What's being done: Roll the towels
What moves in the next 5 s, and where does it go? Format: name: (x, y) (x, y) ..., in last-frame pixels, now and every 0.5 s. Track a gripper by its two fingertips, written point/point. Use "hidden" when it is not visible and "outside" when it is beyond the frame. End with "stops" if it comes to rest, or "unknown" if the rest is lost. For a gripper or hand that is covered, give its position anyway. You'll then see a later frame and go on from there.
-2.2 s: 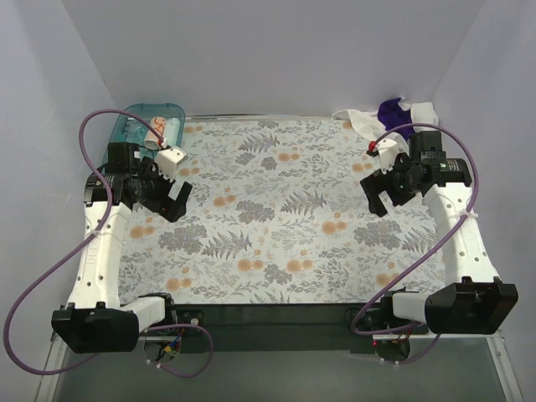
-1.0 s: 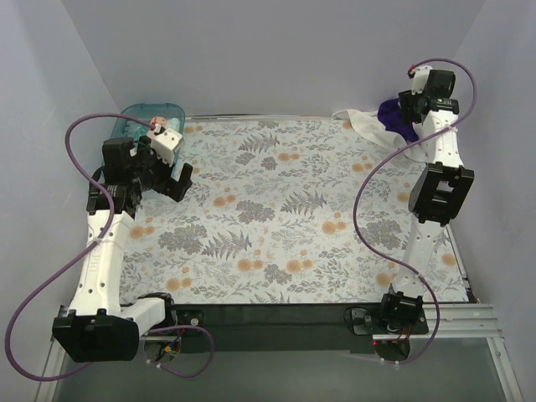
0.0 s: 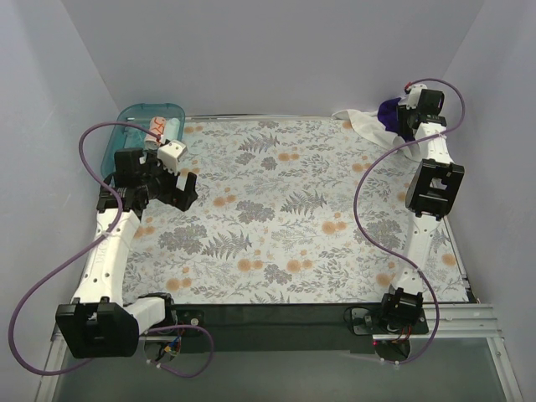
purple towel: (397, 119) (397, 119) (404, 113) (425, 95) (328, 128) (314, 208) (306, 255) (307, 255) (307, 255) (311, 251) (315, 250)
robot's left gripper: (171, 180)/(198, 195) (172, 181)/(199, 195) (170, 177)/(198, 191) (165, 173)/(194, 187) (163, 161)/(194, 174) (189, 175)/(204, 190) (236, 236)/(239, 252) (225, 230)/(233, 246) (220, 225)/(230, 243) (233, 233)/(239, 252) (252, 256)/(254, 274)
robot's right gripper: (402, 130)/(417, 128) (406, 134)/(408, 134) (421, 100)/(422, 100) (443, 40)/(446, 40) (384, 40)/(387, 39) (351, 201)/(353, 199) (361, 242)/(368, 229) (324, 248)/(329, 234) (309, 257)/(313, 251) (343, 207)/(344, 206) (375, 201)/(376, 199)

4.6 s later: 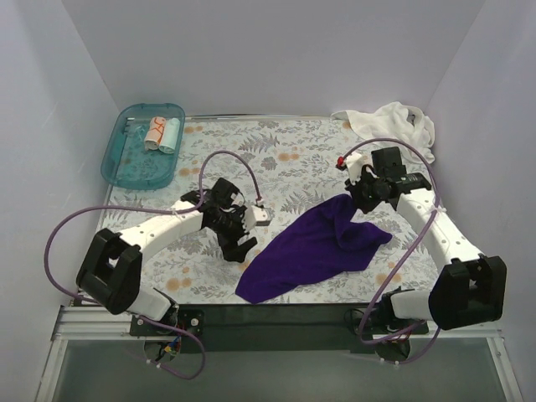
purple towel: (312, 250) (316, 250) (305, 236) (299, 227) (299, 227) (299, 227) (300, 226) (303, 215) (295, 183) (289, 204) (283, 224)
robot's left gripper: (239, 241)/(244, 260) (256, 255)/(258, 268) (241, 214)/(242, 217) (228, 197)/(233, 208) (209, 212)/(214, 219) (209, 221)/(214, 226) (210, 219)/(215, 224) (213, 219)/(215, 221) (189, 161)/(191, 162) (165, 165)/(168, 166) (172, 186)/(174, 187)
robot's right gripper: (353, 205)/(355, 204) (377, 200)/(378, 199) (380, 202)/(382, 201) (375, 204)/(376, 203) (374, 203)/(375, 202) (374, 203)/(375, 202) (374, 204)/(375, 203) (376, 199)/(377, 199) (394, 151)/(396, 150) (409, 163)/(411, 162) (391, 184)/(393, 183)

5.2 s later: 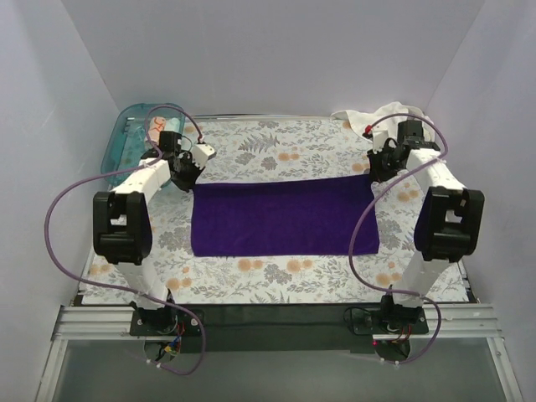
robot's left gripper: (192, 186)/(194, 187) (198, 174)/(202, 178) (195, 172)/(203, 181) (197, 234)/(200, 239) (199, 233)/(202, 237) (200, 235)/(203, 239) (201, 229)/(204, 233) (201, 234)/(204, 238) (203, 236)/(205, 239) (202, 245)/(203, 247) (191, 250)/(192, 252)
robot's right gripper: (370, 179)/(371, 178) (364, 172)/(373, 169) (378, 156)/(387, 151) (376, 230)/(378, 230) (373, 247)/(375, 246) (374, 228)/(376, 227) (375, 236)/(376, 235) (374, 241)/(376, 241) (374, 241)/(375, 241) (374, 241)/(376, 241) (378, 245)/(379, 244)

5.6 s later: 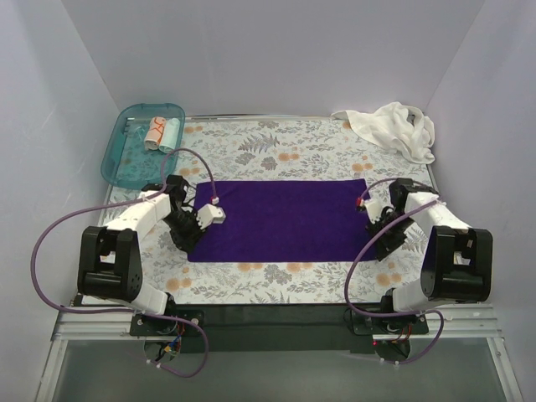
robot's left gripper: (190, 248)/(192, 252) (200, 193)/(206, 201) (193, 185)/(203, 192) (194, 184)/(204, 191) (194, 184)/(204, 191) (197, 180)/(202, 184) (198, 183)/(202, 186) (200, 180)/(202, 181) (197, 181)/(198, 182) (191, 209)/(192, 211) (192, 238)/(193, 239)
robot's right gripper: (378, 259)/(383, 256) (371, 192)/(377, 190) (362, 182)/(371, 180) (360, 186)/(366, 185) (362, 182)/(364, 182) (362, 182)/(364, 182) (362, 182)/(364, 182) (366, 168)/(367, 168) (371, 176)/(373, 176) (377, 203)/(378, 203) (376, 227)/(378, 227)

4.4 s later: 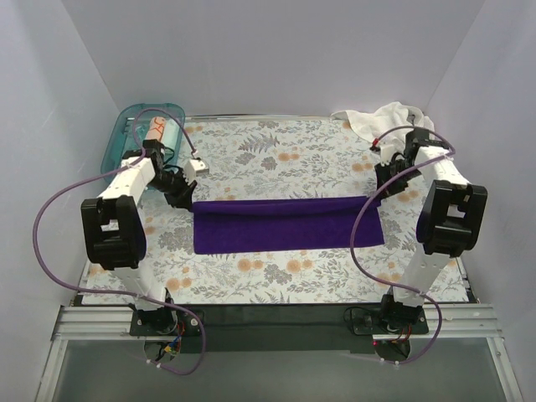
robot's left gripper: (191, 207)/(192, 208) (192, 237)/(193, 239) (191, 226)/(191, 228) (191, 243)/(192, 244) (193, 246)/(194, 248) (193, 247)/(193, 249) (192, 246)/(194, 251) (196, 229)/(199, 236) (201, 241)/(204, 247) (201, 232)/(205, 238) (220, 239)/(223, 247)
robot's right gripper: (376, 200)/(378, 199) (376, 228)/(378, 227) (380, 222)/(381, 221) (382, 229)/(383, 229) (381, 233)/(382, 232) (381, 233)/(382, 232) (380, 234)/(388, 228) (380, 218)/(384, 215) (379, 246)/(386, 241) (379, 216)/(386, 212) (375, 213)/(380, 212)

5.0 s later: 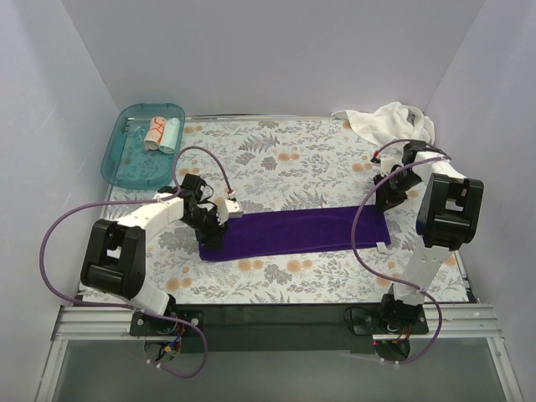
robot's left gripper: (219, 243)/(221, 248) (217, 243)/(218, 247) (249, 218)/(251, 223) (238, 224)/(241, 229) (234, 226)/(237, 230) (234, 226)/(237, 230) (233, 226)/(237, 230) (233, 226)/(237, 230) (232, 224)/(235, 229) (211, 252)/(213, 256) (208, 253)/(211, 257)
robot's right gripper: (375, 212)/(379, 212) (378, 206)/(381, 206) (364, 219)/(367, 218) (346, 246)/(348, 243) (343, 246)/(346, 241) (343, 244)/(345, 241) (345, 241)/(345, 239) (348, 248)/(349, 247) (344, 250)/(347, 243) (362, 235)/(365, 232) (363, 223)/(368, 220)

